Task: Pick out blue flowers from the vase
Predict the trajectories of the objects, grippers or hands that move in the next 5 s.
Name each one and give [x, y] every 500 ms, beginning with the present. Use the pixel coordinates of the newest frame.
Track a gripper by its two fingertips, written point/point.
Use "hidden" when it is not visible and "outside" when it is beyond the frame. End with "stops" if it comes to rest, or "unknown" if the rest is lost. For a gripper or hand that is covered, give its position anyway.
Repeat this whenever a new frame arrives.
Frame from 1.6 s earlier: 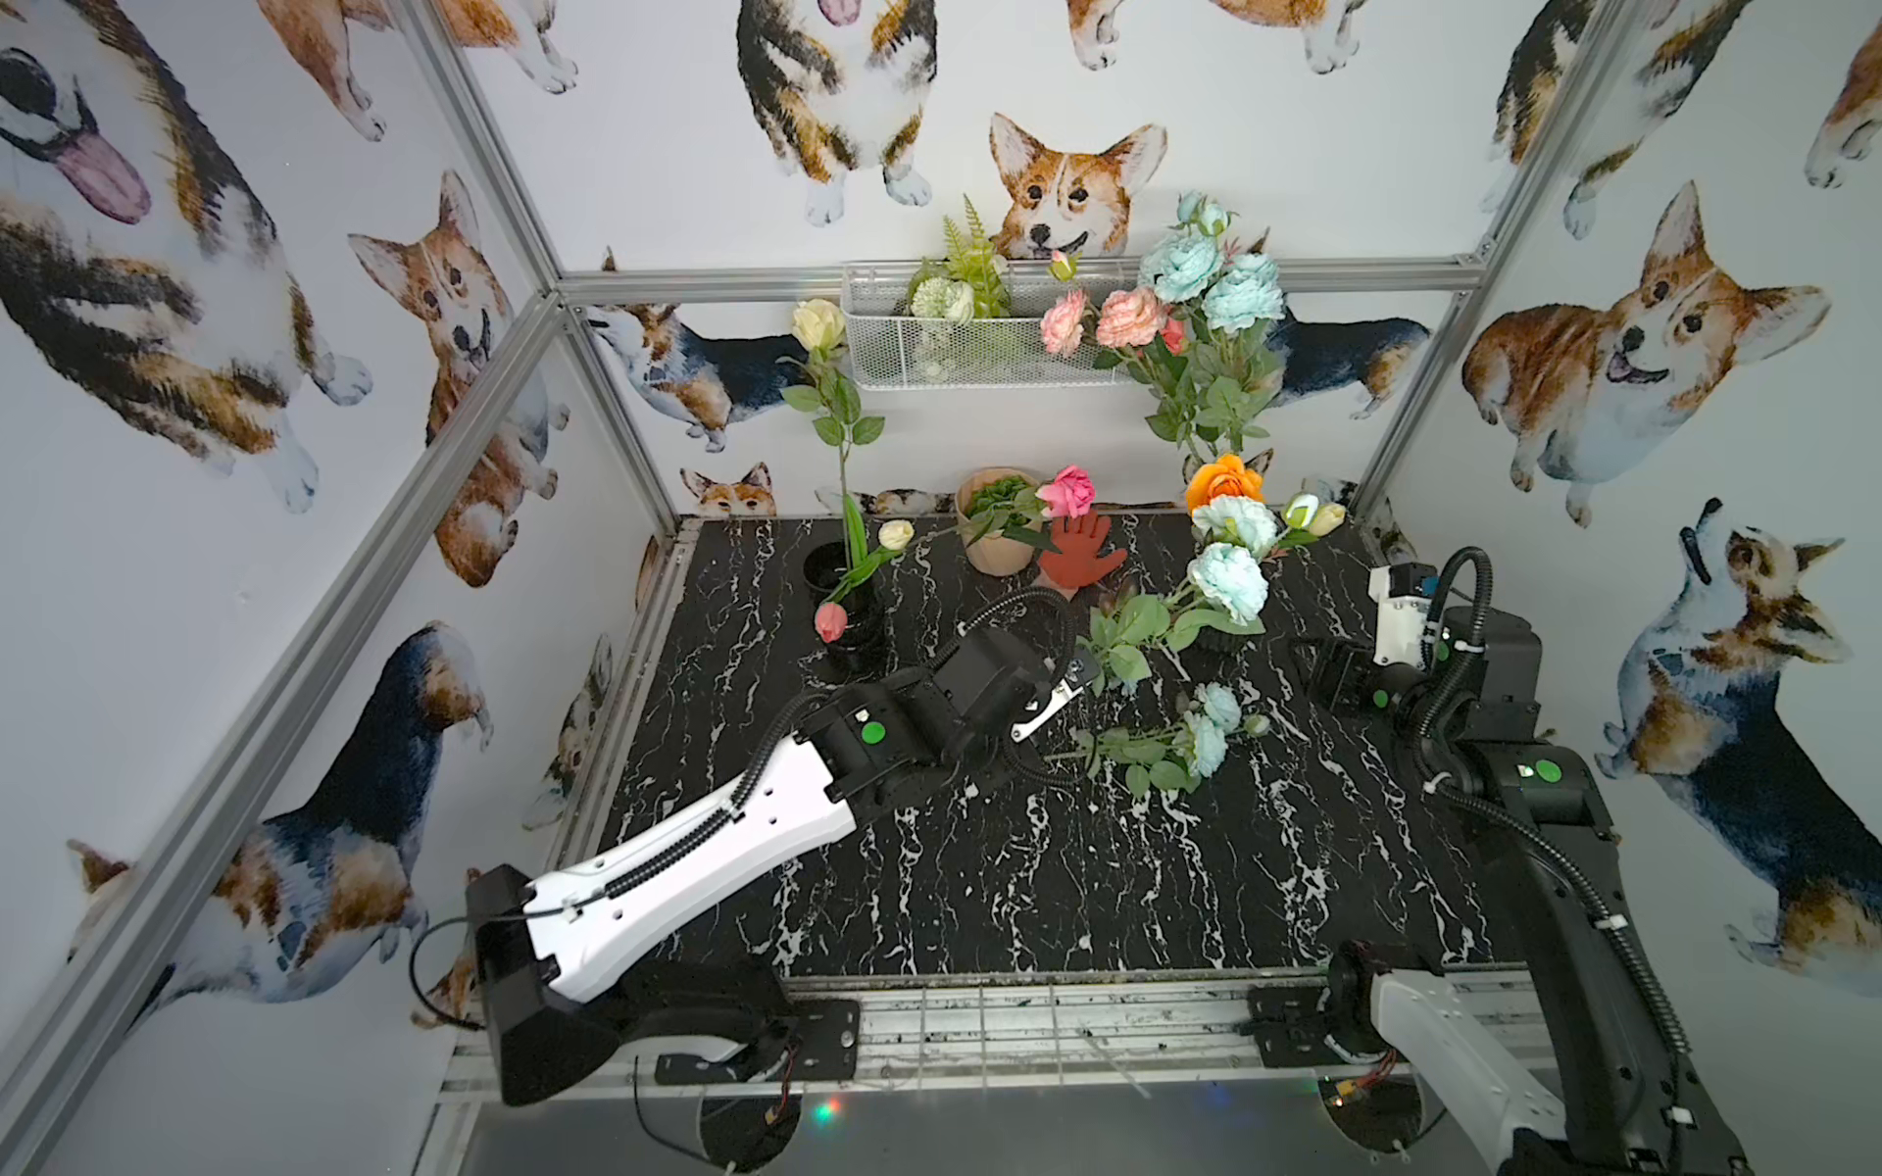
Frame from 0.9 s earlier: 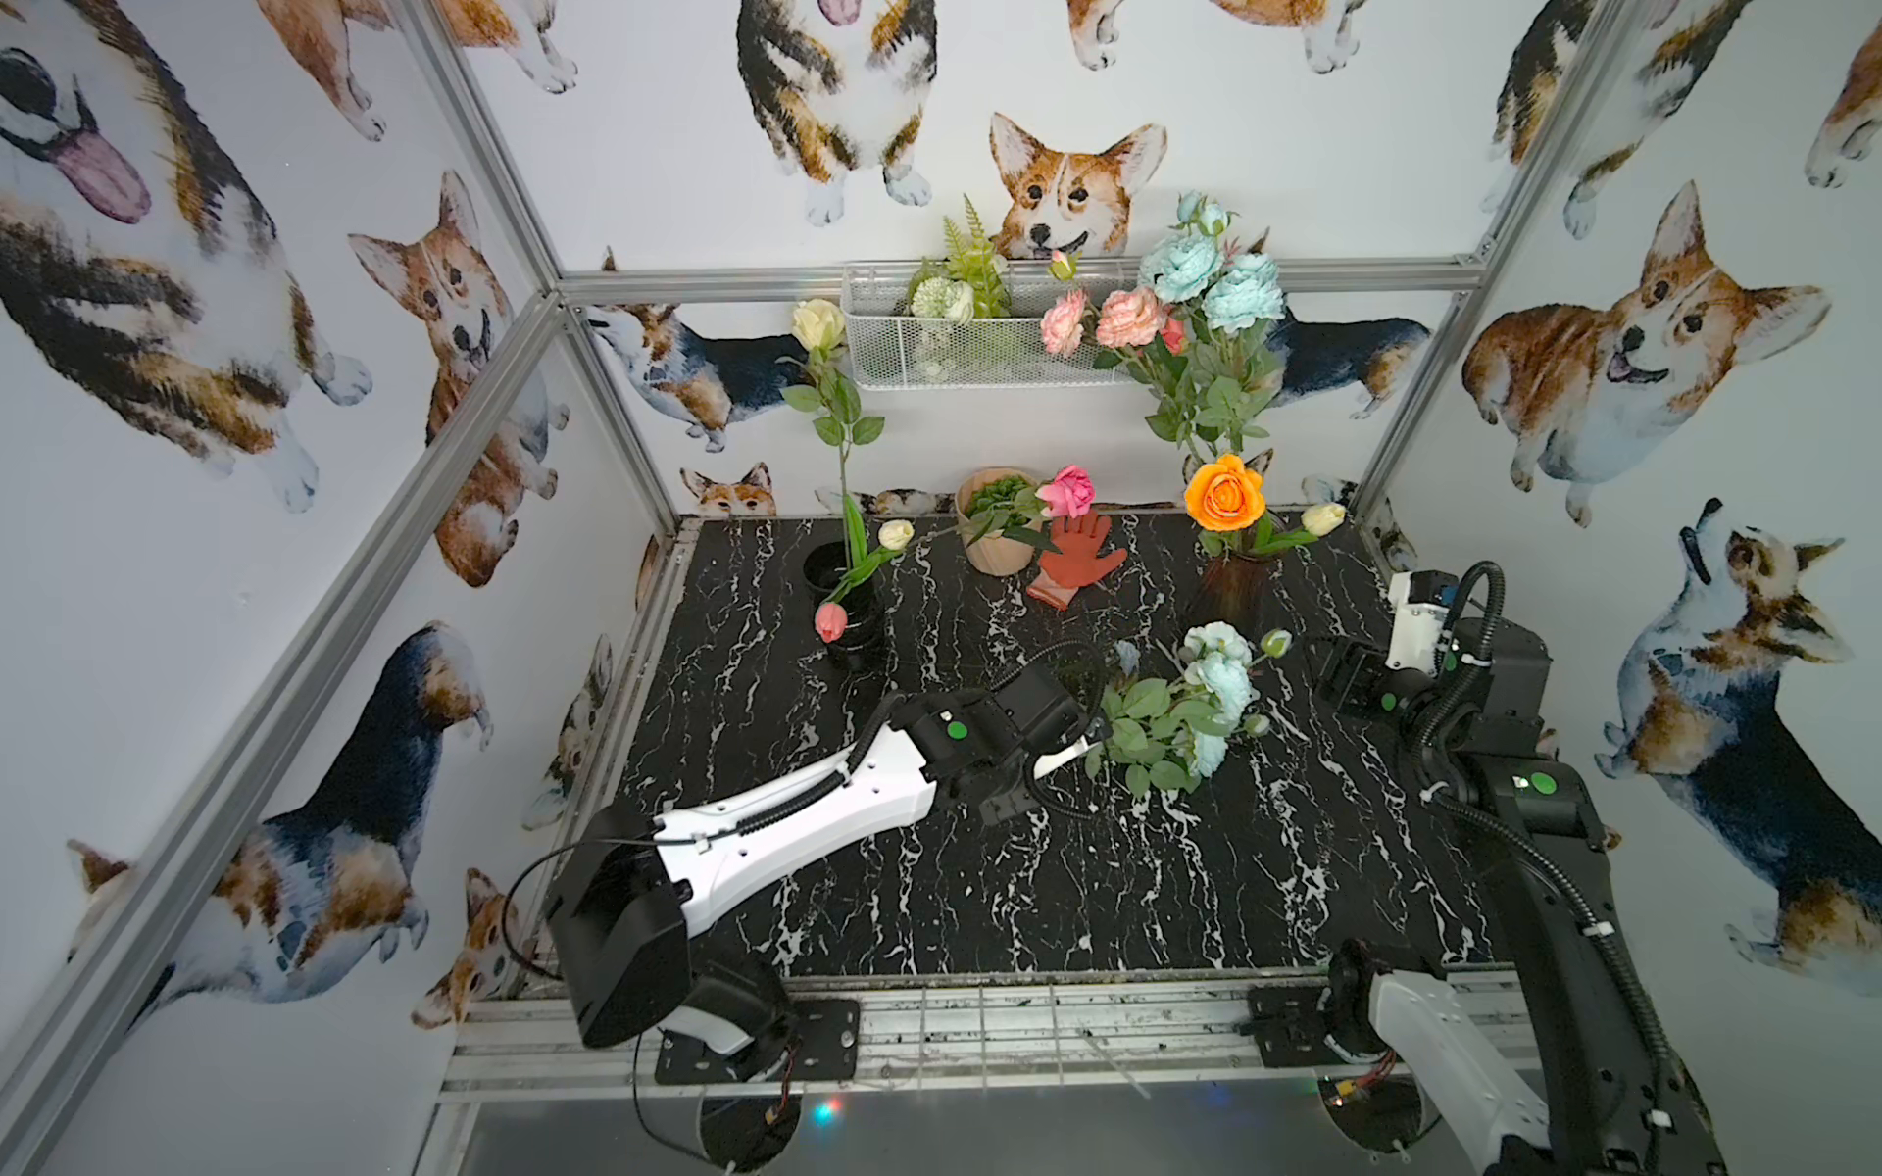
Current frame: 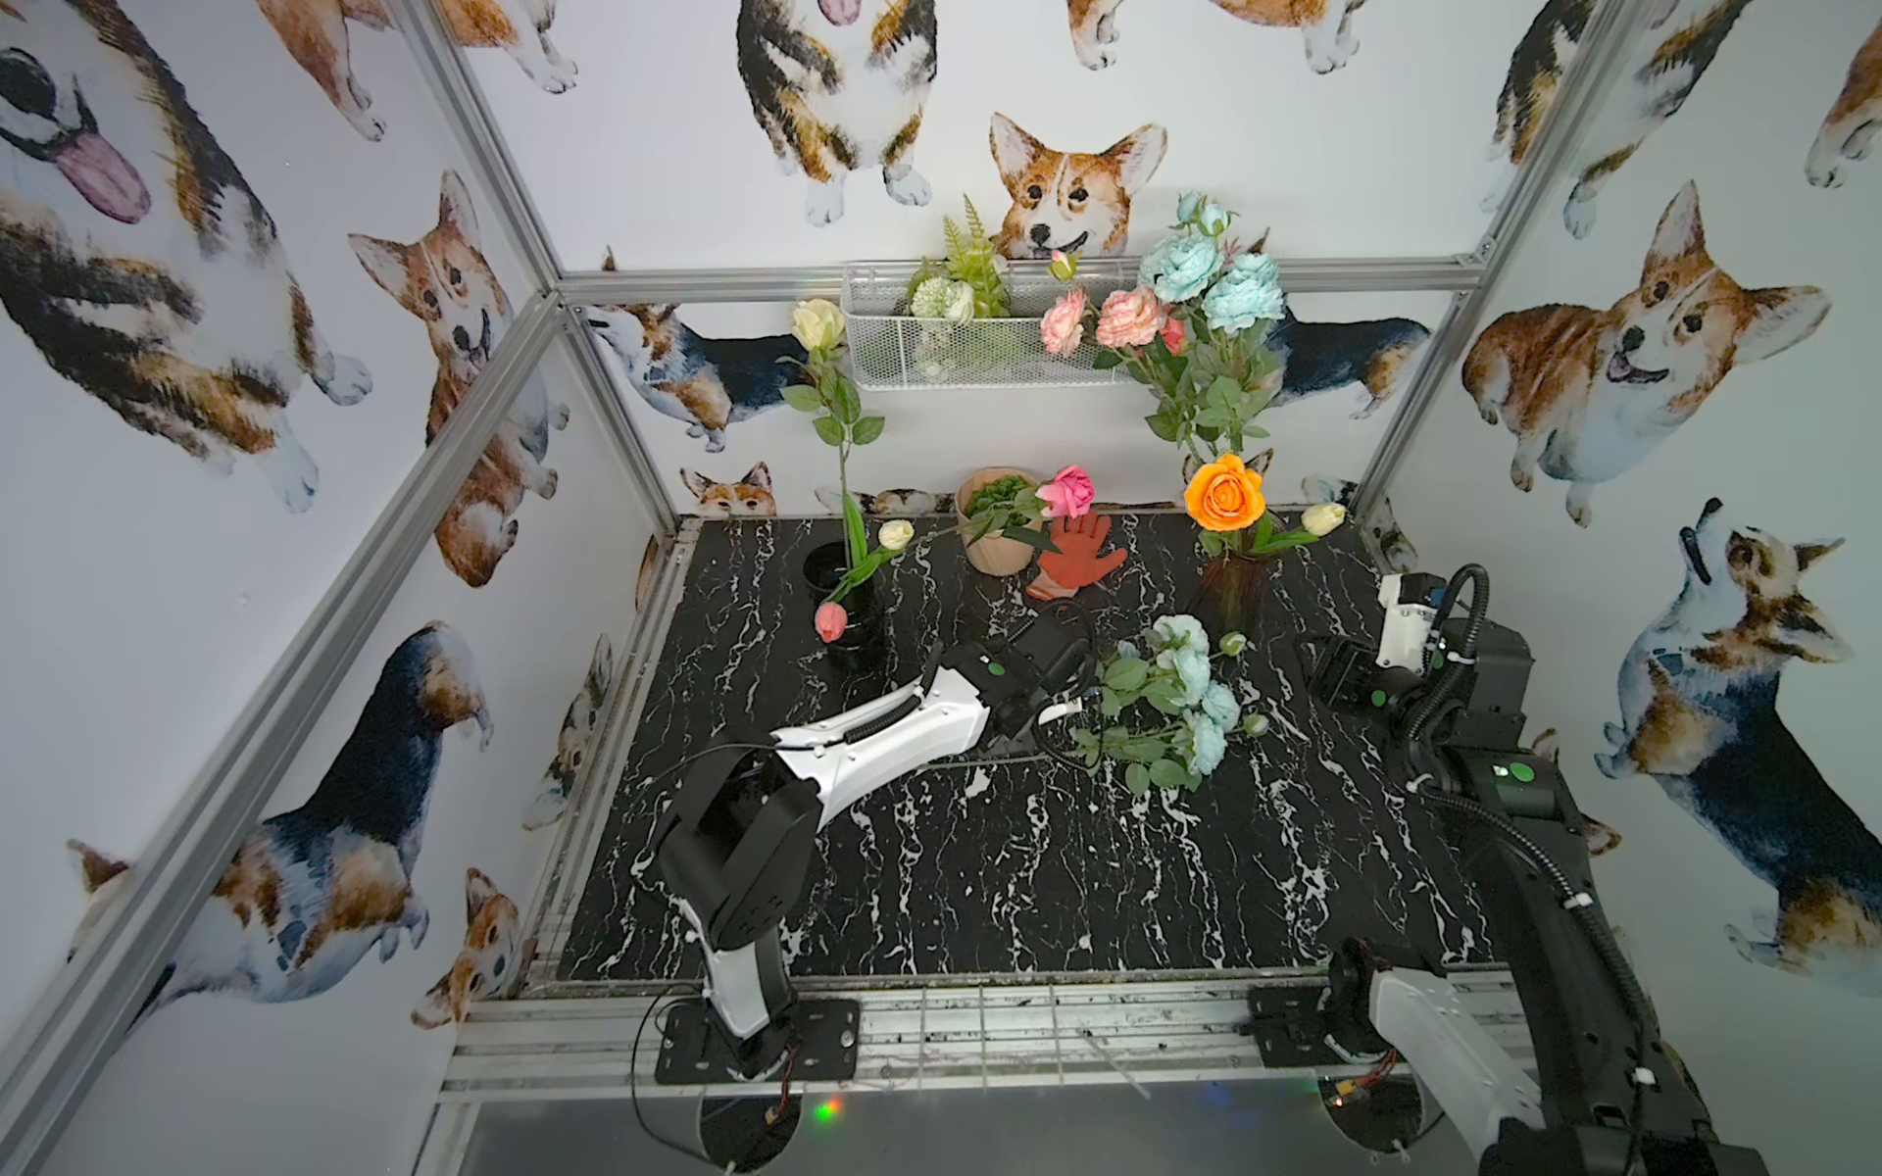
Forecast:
left gripper: [1082, 694]/[1085, 706] [1082, 698]/[1085, 709] [1081, 696]/[1086, 714] [1076, 684]/[1086, 721] [1060, 676]/[1080, 718] [1029, 685]/[1063, 721] [1005, 698]/[1043, 728] stops
right gripper: [1297, 641]/[1300, 676] [1293, 637]/[1296, 672] [1291, 635]/[1294, 670] [1291, 632]/[1294, 667] [1271, 610]/[1276, 645] [1253, 569]/[1259, 604] [1253, 470]/[1258, 508] [1245, 423]/[1251, 461] [1226, 414]/[1232, 452] [1216, 412]/[1222, 447] [1227, 401]/[1233, 437]

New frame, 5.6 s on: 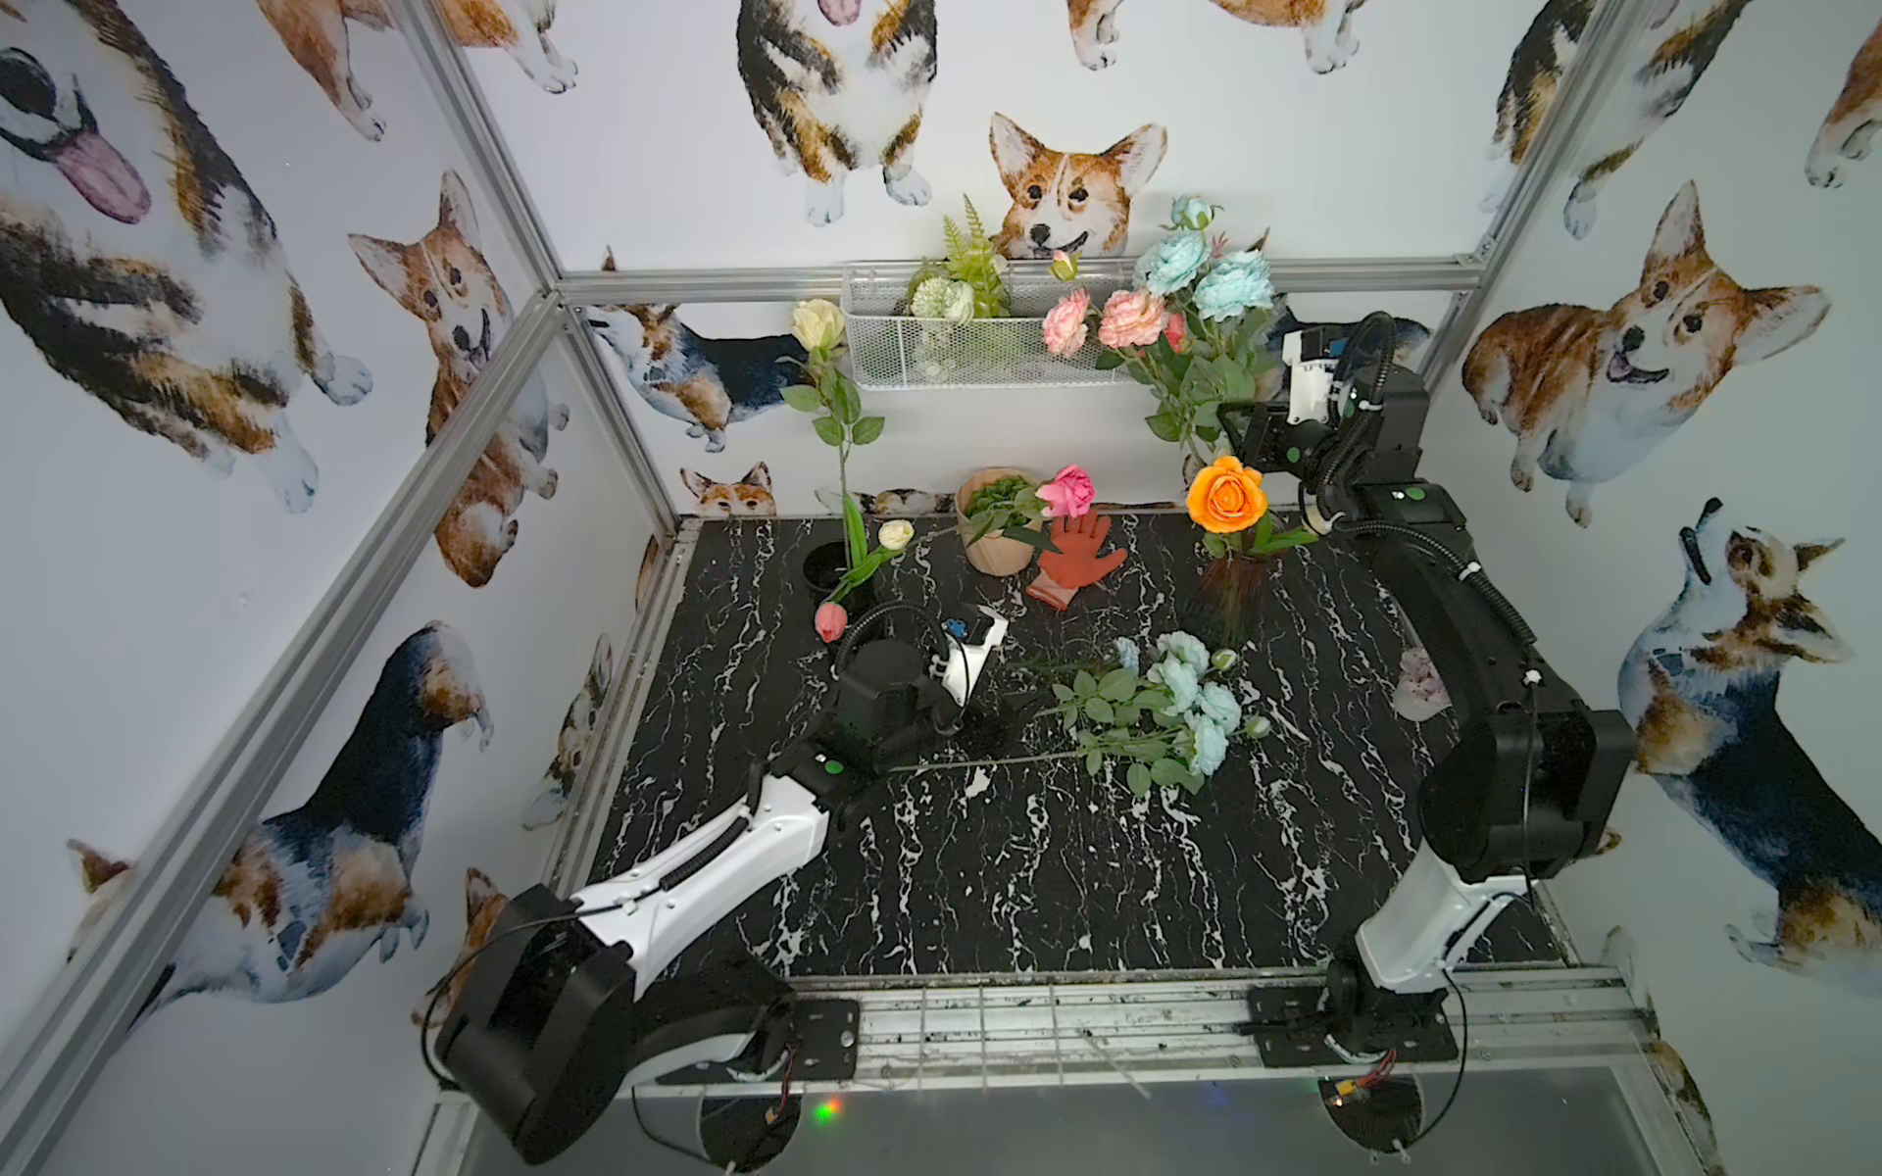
blue flower stem with two blooms: [1209, 353] [1214, 347] [1247, 318] [1276, 278] [1323, 212] [1385, 171] [1400, 171] [1226, 330] [1189, 359] [1183, 363] [1193, 390]
left gripper: [994, 703]/[1032, 732] [991, 705]/[1029, 735] [991, 706]/[1029, 735] [991, 706]/[1029, 735] [991, 706]/[1029, 735] [1003, 688]/[1041, 717] [1059, 644]/[1094, 673] [1120, 639]/[1150, 666] [1134, 626]/[1164, 653] [1128, 609]/[1150, 626] [1103, 615]/[1117, 627]
right gripper: [1214, 412]/[1220, 438] [1217, 417]/[1220, 430] [1240, 389]/[1243, 401] [1263, 349]/[1266, 361] [1291, 297]/[1294, 309] [1341, 276]/[1344, 288] [1338, 297]/[1341, 312] [1201, 444]/[1204, 456] [1164, 476]/[1167, 487] [1154, 481]/[1158, 493] [1160, 493]/[1171, 527]

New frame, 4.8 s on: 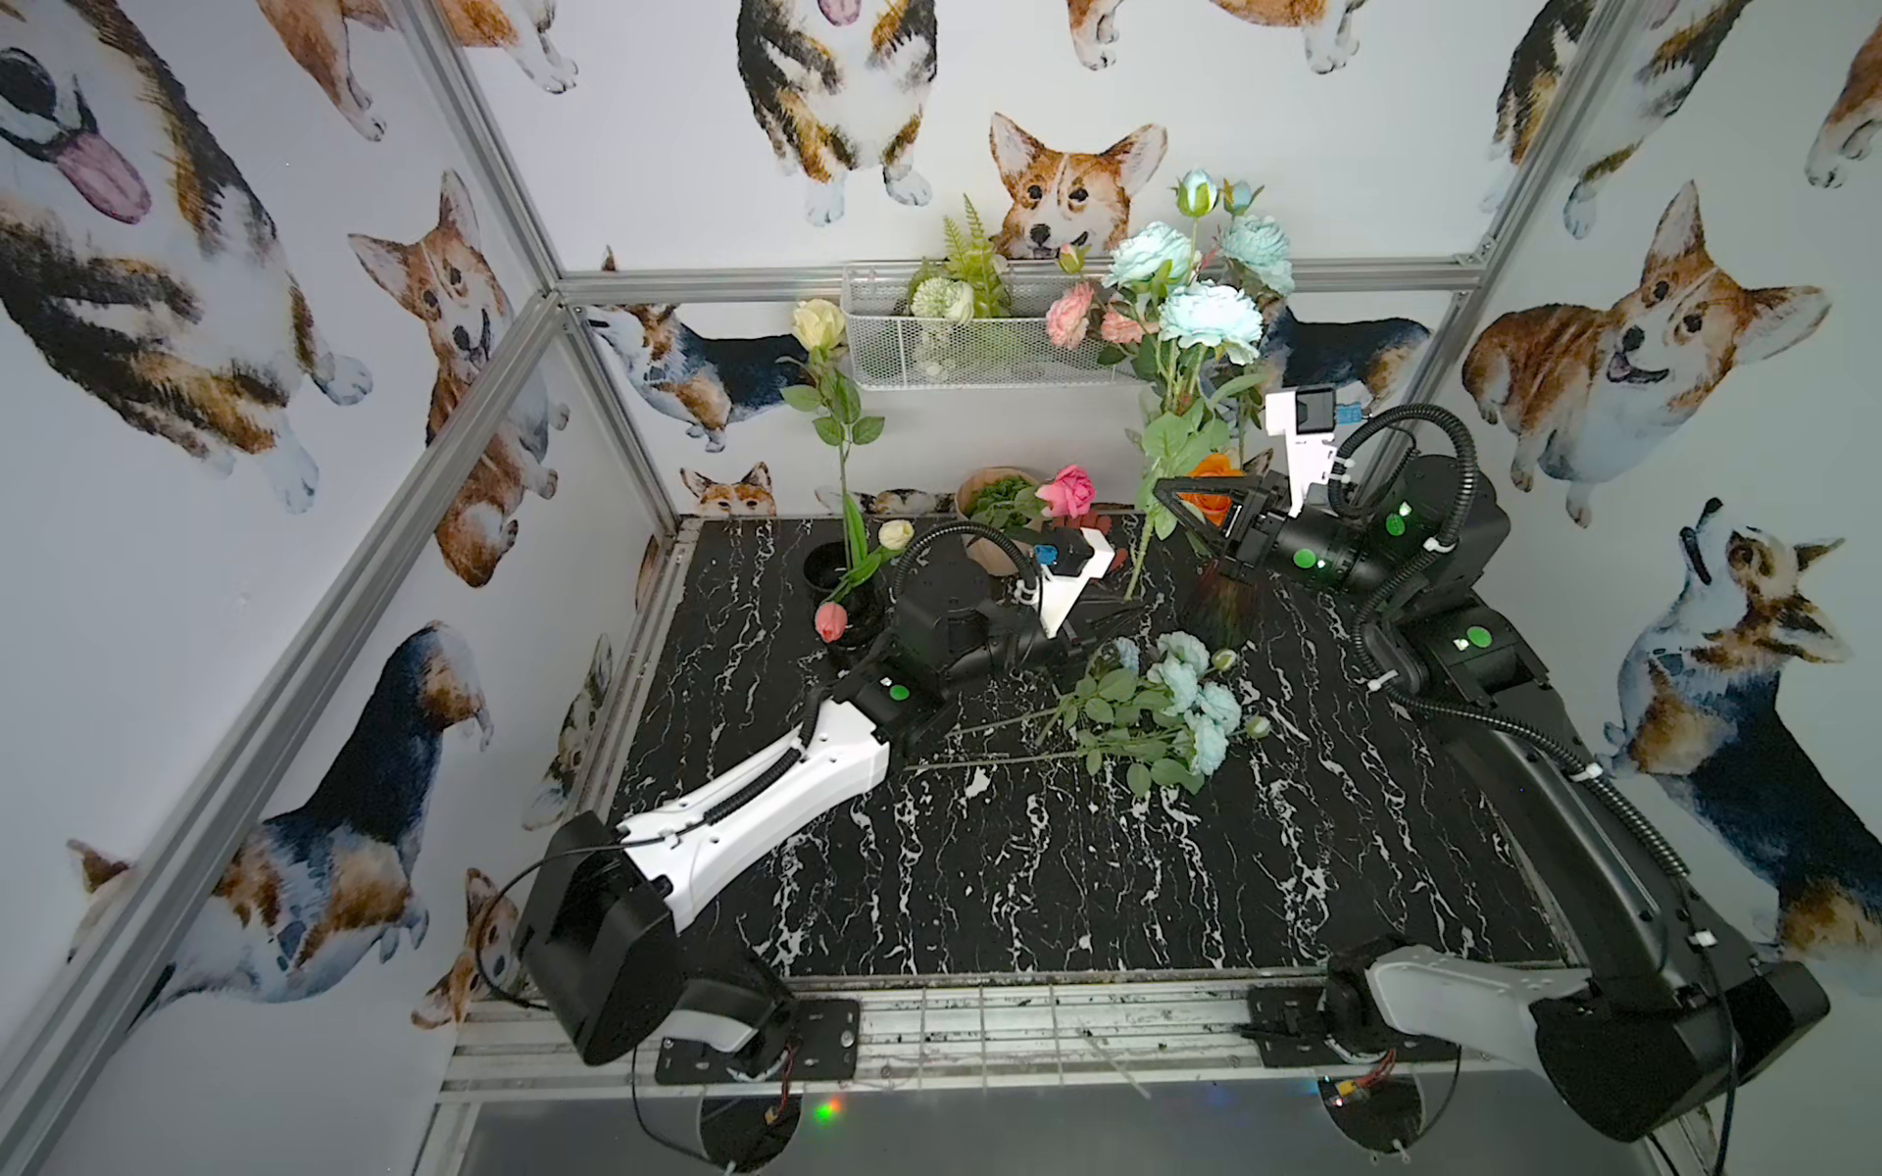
blue flower stem with two blooms: [1182, 367] [1209, 423] [1189, 458] [1156, 537] [1139, 619] [1152, 694] [1161, 707] [1175, 697] [1192, 726] [1197, 760] [1189, 771]
left gripper: [1123, 606]/[1138, 617] [1073, 629]/[1085, 641] [1012, 624]/[1024, 636] [1004, 637]/[1016, 648] [1023, 671]/[1032, 683] [1045, 724]/[1052, 736] [1062, 728]/[1067, 740] [1077, 718]/[1083, 730] [1093, 747]/[1098, 759] [1103, 777]/[1106, 789] [1104, 787]/[1107, 799]
right gripper: [1153, 479]/[1162, 506] [1170, 514]/[1185, 559] [1224, 551]/[1232, 600] [1292, 578]/[1296, 628] [1306, 600]/[1309, 647] stops

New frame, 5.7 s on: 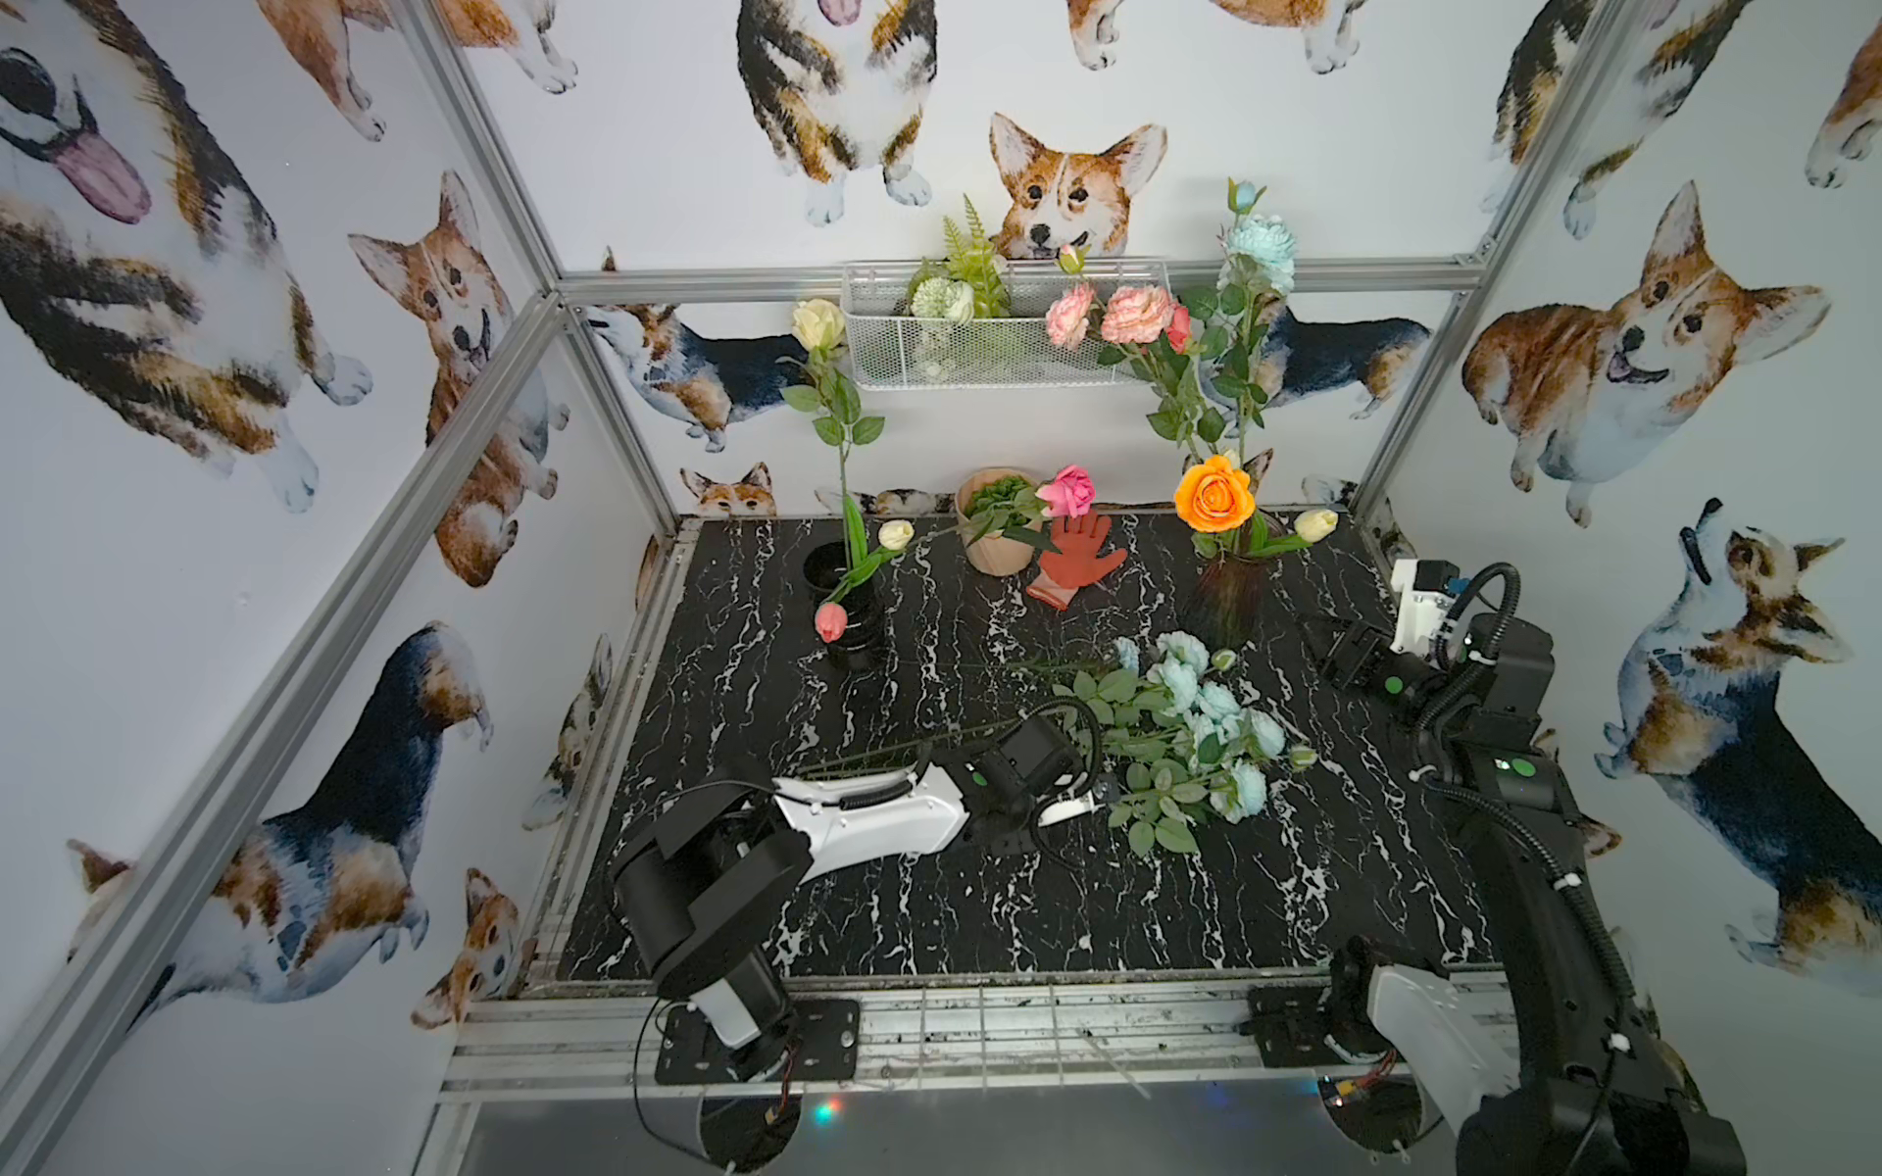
large blue peony stem: [1241, 347] [1241, 347] [1241, 347] [1241, 347] [1241, 347] [1241, 347] [1247, 340] [1271, 323] [1301, 288] [1330, 248] [1389, 202]
left gripper: [1106, 800]/[1109, 811] [1098, 765]/[1109, 805] [1032, 735]/[1060, 769] [987, 713]/[1026, 739] [983, 704]/[1024, 727] [979, 700]/[1020, 724] [970, 702]/[1011, 725] stops
right gripper: [1306, 617]/[1309, 661] [1308, 605]/[1311, 652] [1293, 518]/[1304, 565] [1266, 445]/[1280, 490] [1247, 421]/[1261, 461] [1235, 418]/[1248, 454] [1234, 420]/[1242, 440] [1248, 410]/[1252, 422] [1266, 387]/[1269, 399] [1285, 362]/[1288, 373] [1324, 337]/[1327, 349]

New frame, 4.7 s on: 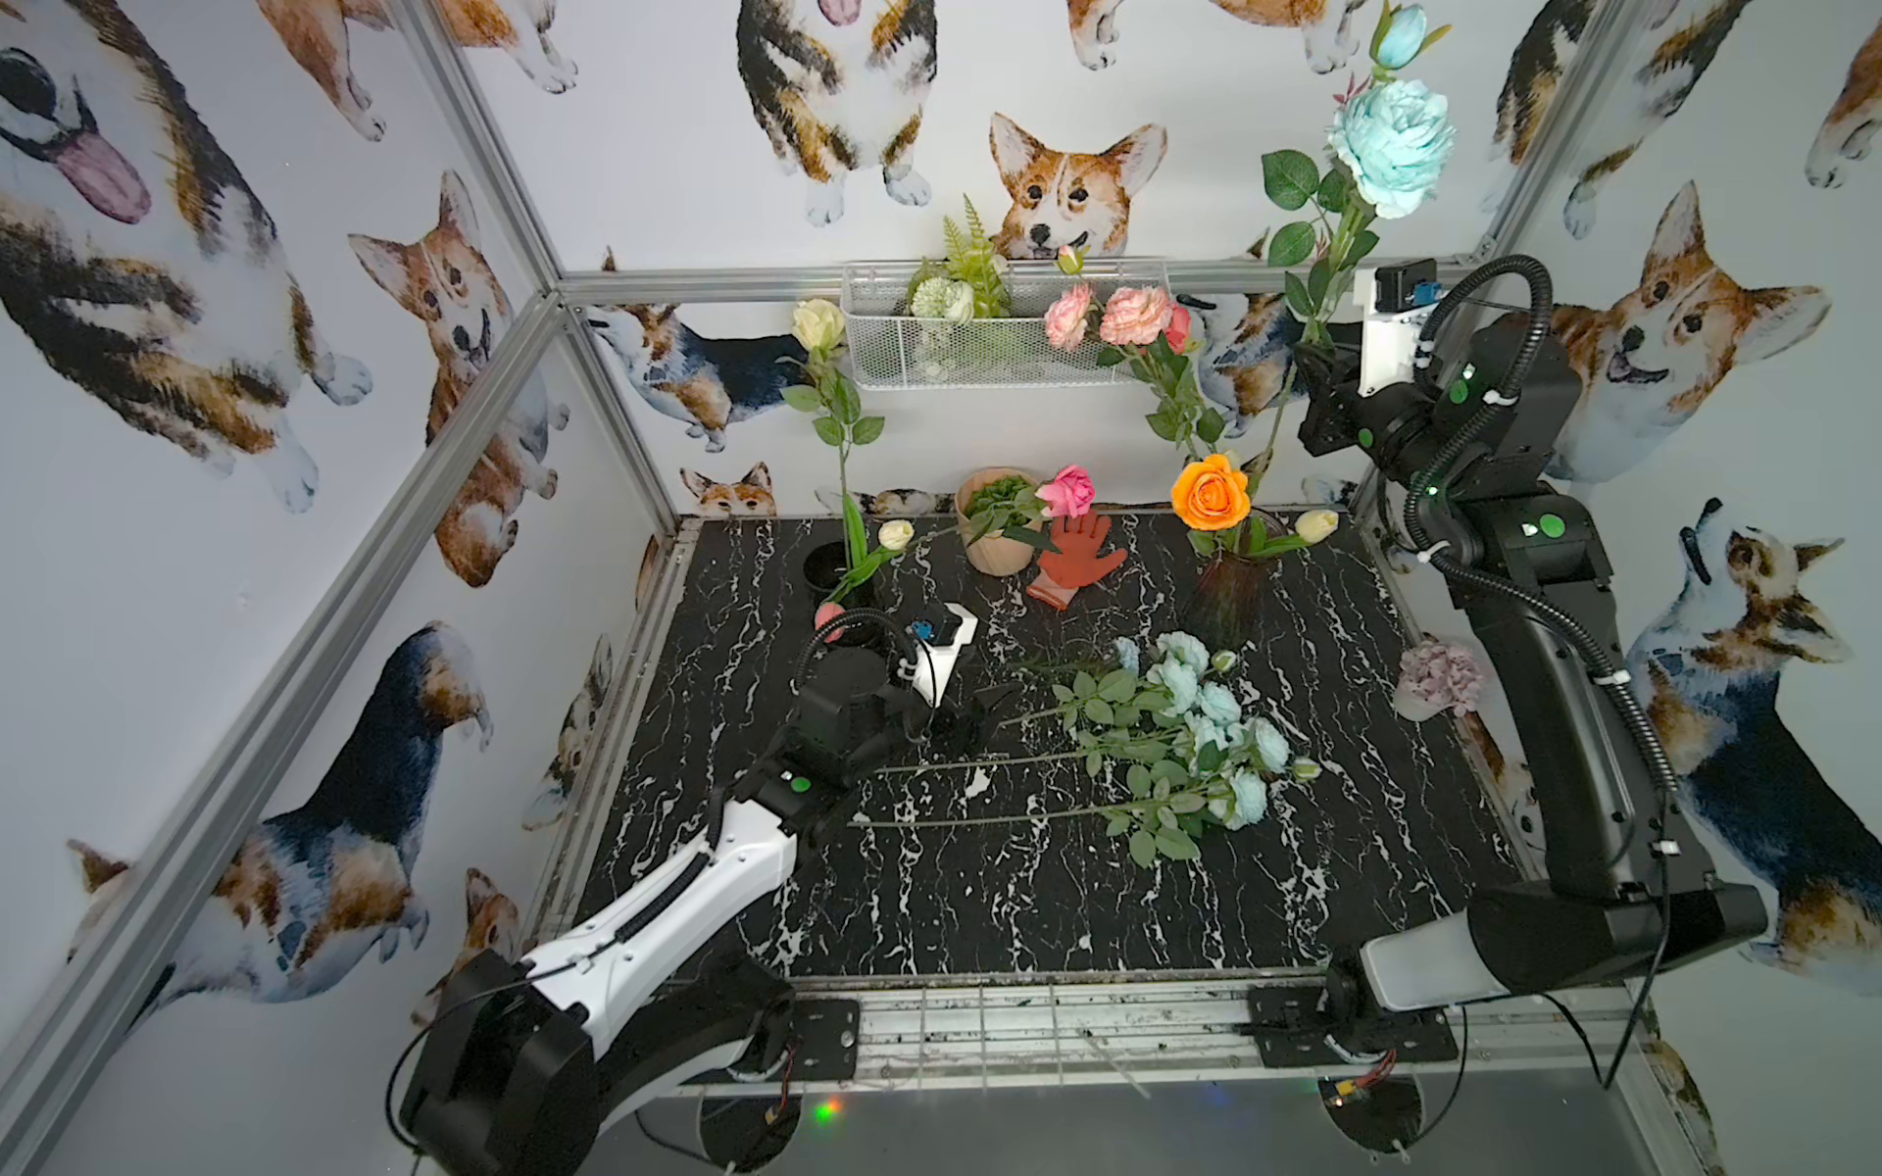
large blue peony stem: [1344, 229] [1433, 174] [1514, 143] [1448, 242] [1329, 340] [1209, 382] [1192, 393] [1181, 410] [1195, 434] [1204, 465] [1192, 512]
left gripper: [956, 717]/[997, 741] [966, 708]/[1007, 732] [972, 696]/[1013, 720] [990, 689]/[1030, 714] [1013, 686]/[1051, 713] [1039, 681]/[1077, 710] [1067, 654]/[1101, 680] [1061, 650]/[1089, 671] [1051, 652]/[1069, 666] [1031, 656]/[1043, 667] [1000, 677]/[1011, 689]
right gripper: [1294, 350]/[1297, 362] [1349, 320]/[1351, 334] [1382, 309]/[1385, 324] [1317, 399]/[1320, 412] [1228, 480]/[1231, 492] [1152, 507]/[1155, 519] [1134, 514]/[1136, 526] [1119, 527]/[1124, 541] [1116, 543]/[1126, 564] [1147, 562]/[1162, 603] [1240, 584]/[1251, 632]

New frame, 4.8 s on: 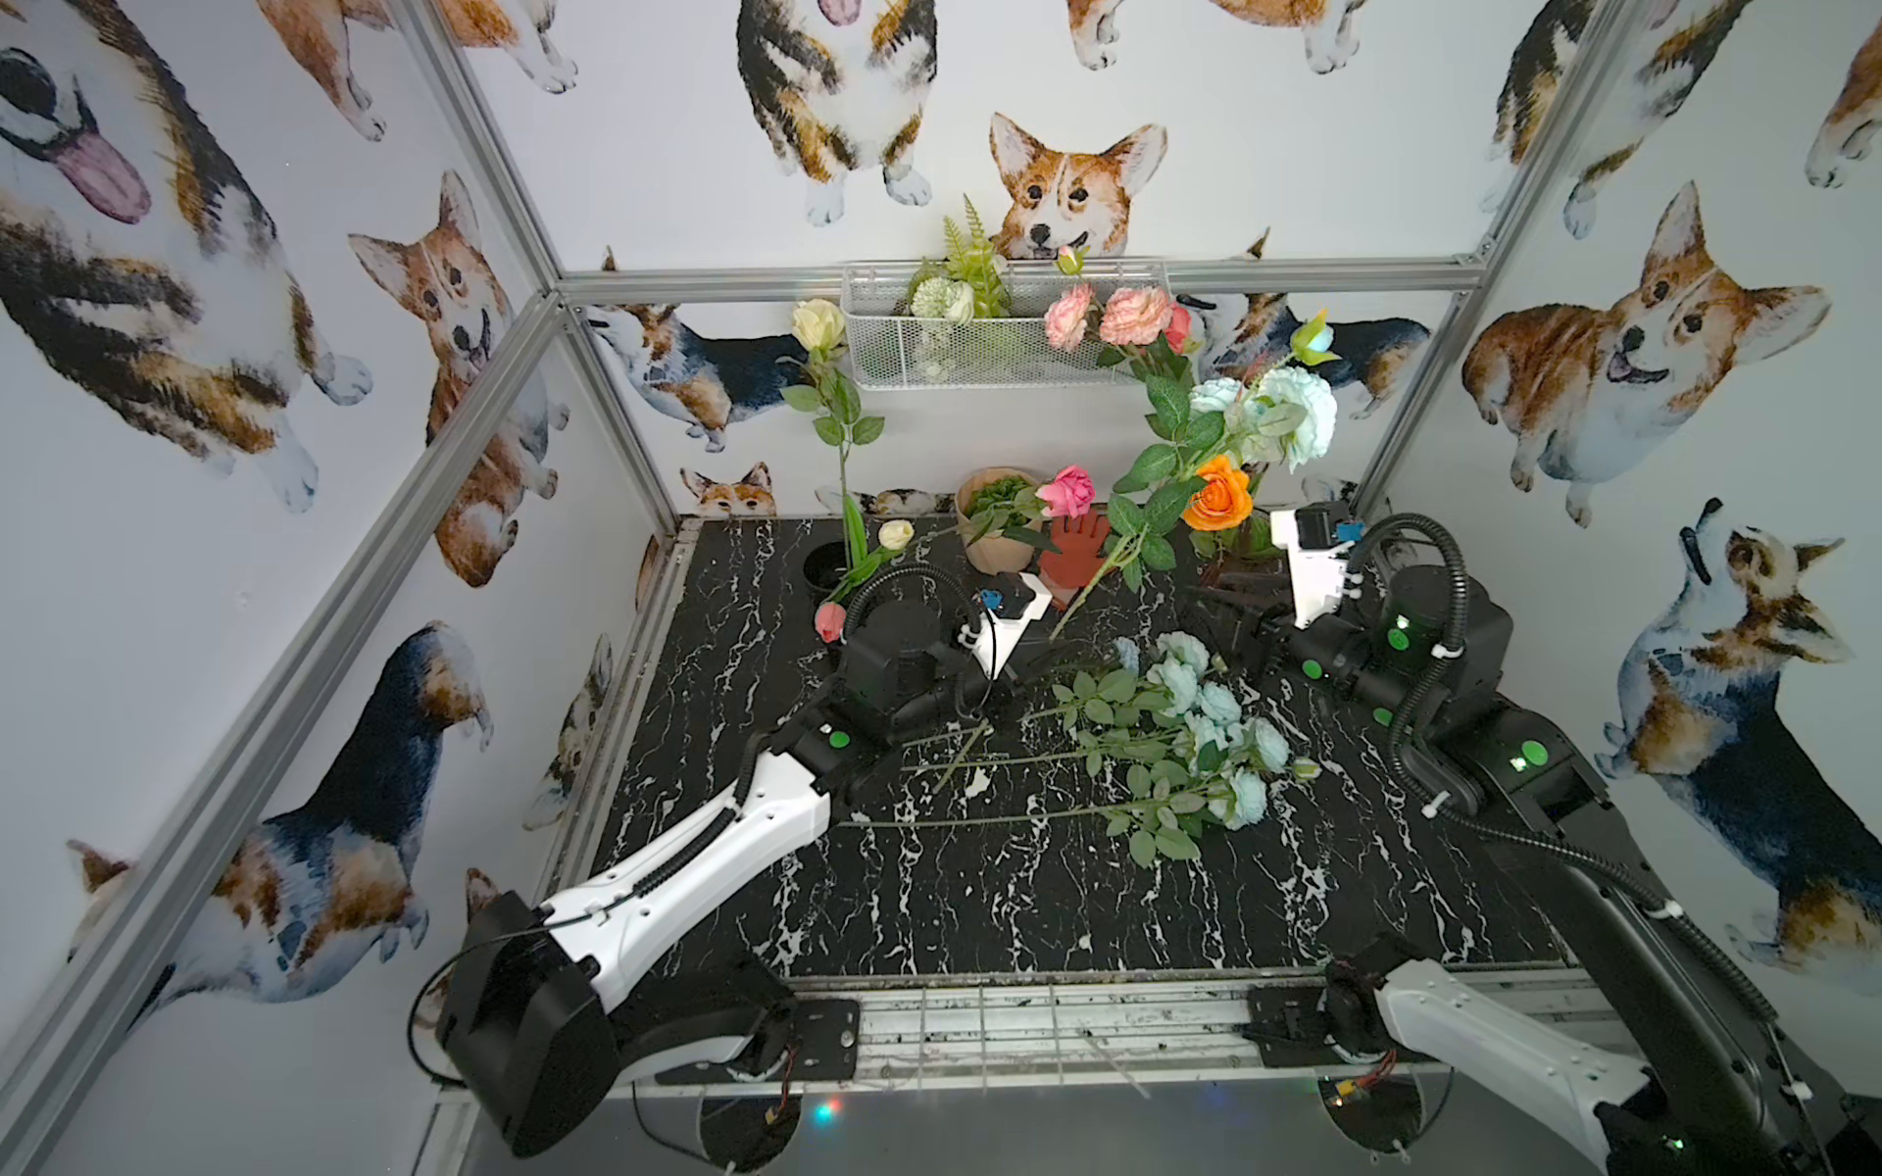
large blue peony stem: [1197, 482] [1185, 556] [1214, 688] [1206, 788] [1190, 764] [1200, 720] stops
left gripper: [1012, 664]/[1023, 676] [982, 697]/[994, 709] [1062, 764]/[1067, 776] [1070, 800]/[1073, 811] [1072, 769]/[1075, 781] [1079, 735]/[1082, 747] [1082, 738]/[1085, 750] [1073, 732]/[1085, 759] [1034, 696]/[1057, 734] [849, 692]/[889, 708] [760, 703]/[806, 710]
right gripper: [1191, 579]/[1203, 626] [1314, 591]/[1323, 641] [1356, 594]/[1356, 644] [1385, 597]/[1376, 650] [1377, 598]/[1368, 650] [1367, 603]/[1359, 653] [1361, 606]/[1353, 656] [1361, 606]/[1353, 656] [1355, 604]/[1348, 654] [1307, 615]/[1310, 663] [1309, 655]/[1317, 693]

